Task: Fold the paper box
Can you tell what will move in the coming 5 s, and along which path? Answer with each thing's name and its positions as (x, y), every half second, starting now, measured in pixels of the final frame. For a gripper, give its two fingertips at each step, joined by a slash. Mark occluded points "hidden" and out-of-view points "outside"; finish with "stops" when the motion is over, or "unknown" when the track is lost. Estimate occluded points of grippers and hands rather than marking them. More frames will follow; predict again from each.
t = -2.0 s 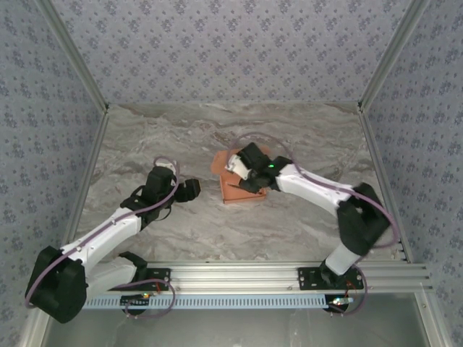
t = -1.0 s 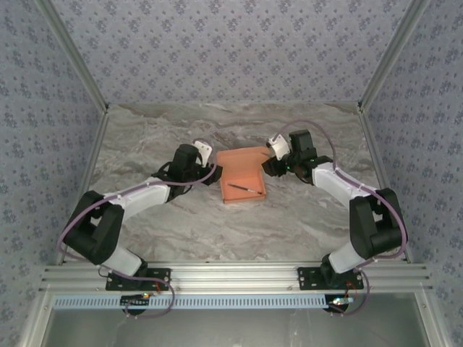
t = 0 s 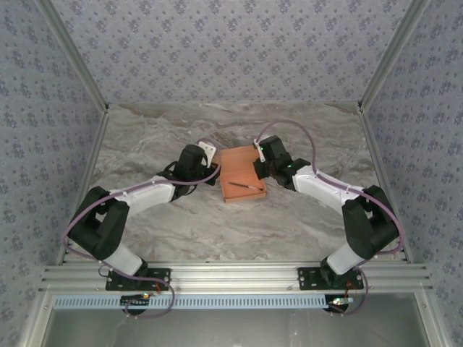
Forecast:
robot's left gripper: (216, 166)/(218, 167) (216, 165)/(217, 166) (218, 161)/(218, 161) (219, 158)/(219, 158) (219, 162)/(219, 162) (218, 171)/(218, 171) (214, 178)/(217, 177) (204, 183)/(211, 182) (199, 177)/(213, 176) (194, 169)/(211, 172) (208, 156)/(221, 163)
robot's right gripper: (262, 162)/(262, 161) (261, 162)/(262, 162) (261, 160)/(262, 160) (261, 157)/(262, 157) (261, 158)/(261, 158) (259, 167)/(260, 167) (260, 174)/(261, 174) (264, 176)/(265, 176) (265, 176)/(266, 176) (264, 174)/(265, 174) (264, 172)/(265, 172)

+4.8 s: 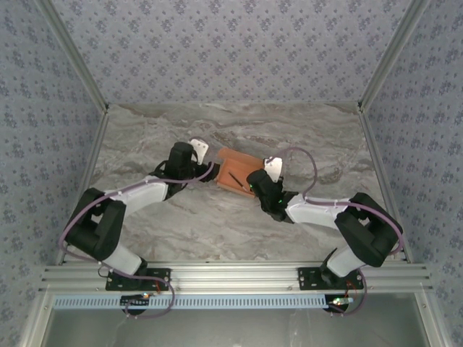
orange paper box: (241, 173) (242, 173) (243, 173) (244, 173) (245, 176) (244, 179) (243, 181) stops
robot's left gripper: (202, 158)/(217, 165) (216, 157)/(223, 162) (222, 159)/(223, 159) (227, 166)/(227, 166) (229, 173)/(229, 173) (225, 174)/(225, 174) (223, 176)/(223, 176) (218, 181)/(221, 182) (208, 177)/(217, 181) (211, 144)/(224, 149) (219, 158)/(231, 165)

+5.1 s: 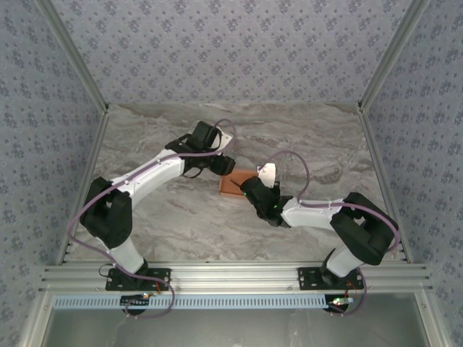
robot's left gripper: (219, 159)/(231, 166) (217, 170)/(229, 175) (219, 173)/(230, 179) (218, 178)/(229, 183) (216, 182)/(228, 187) (218, 160)/(232, 166) (225, 166)/(238, 171) (220, 185)/(232, 189) (225, 178)/(235, 181) (227, 181)/(234, 183) (224, 185)/(231, 185)
robot's right gripper: (263, 178)/(264, 178) (257, 181)/(266, 181) (256, 181)/(270, 179) (254, 175)/(267, 174) (252, 180)/(265, 178) (251, 180)/(264, 176) (247, 203)/(259, 198) (254, 202)/(266, 198) (255, 203)/(266, 204) (255, 200)/(260, 201) (255, 192)/(255, 192)

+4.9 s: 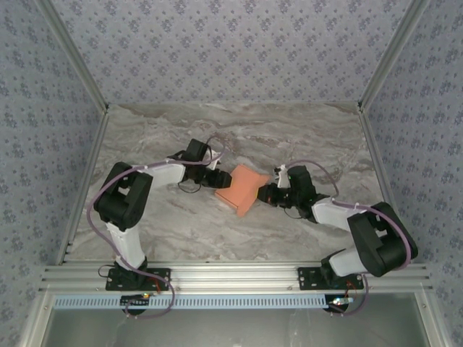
robot's left gripper: (224, 184)/(232, 185) (225, 186)/(233, 186) (229, 189)/(237, 189) (224, 185)/(234, 186) (209, 184)/(224, 189) (226, 187)/(241, 199) (232, 187)/(241, 196) (231, 185)/(238, 191) (229, 188)/(234, 195) (229, 187)/(233, 198) (227, 187)/(230, 197)
robot's right gripper: (255, 194)/(255, 194) (255, 188)/(255, 188) (253, 185)/(253, 185) (250, 180)/(251, 180) (244, 177)/(245, 177) (245, 177)/(246, 177) (245, 176)/(246, 177) (247, 170)/(256, 172) (261, 169)/(273, 165) (262, 173)/(273, 168) (265, 174)/(276, 169)

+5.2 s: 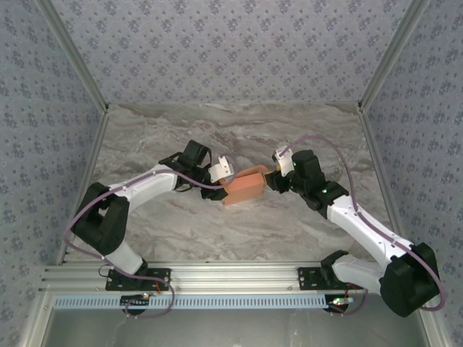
robot's left gripper: (225, 184)/(228, 193) (226, 184)/(229, 193) (226, 184)/(229, 193) (226, 183)/(229, 192) (225, 183)/(228, 192) (225, 183)/(228, 192) (224, 182)/(228, 192) (222, 177)/(229, 189) (208, 171)/(218, 180) (210, 183)/(214, 186) (212, 183)/(212, 183)
robot's right gripper: (268, 174)/(278, 169) (265, 175)/(270, 169) (265, 169)/(265, 169) (262, 167)/(262, 167) (263, 171)/(263, 171) (263, 172)/(263, 172) (263, 174)/(263, 174) (259, 176)/(259, 176) stops

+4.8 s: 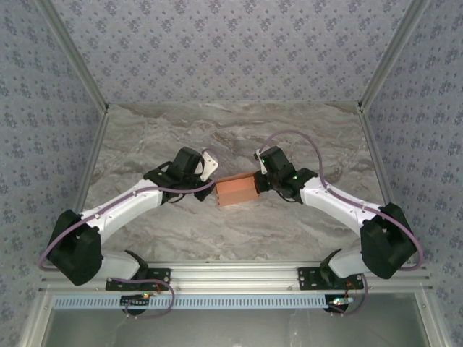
robot's left gripper: (212, 184)/(213, 185) (213, 181)/(213, 181) (214, 181)/(214, 181) (214, 181)/(214, 181) (213, 185)/(213, 185) (212, 184)/(213, 185) (203, 184)/(216, 187) (201, 173)/(217, 176) (207, 183)/(221, 185) (209, 185)/(222, 188) (210, 185)/(223, 189)
robot's right gripper: (259, 177)/(259, 177) (258, 178)/(258, 178) (258, 178)/(258, 178) (258, 178)/(258, 178) (257, 181)/(258, 181) (257, 182)/(257, 182) (256, 184)/(256, 184) (256, 185)/(256, 185) (256, 185)/(258, 185) (254, 188)/(264, 184) (249, 172)/(262, 168)

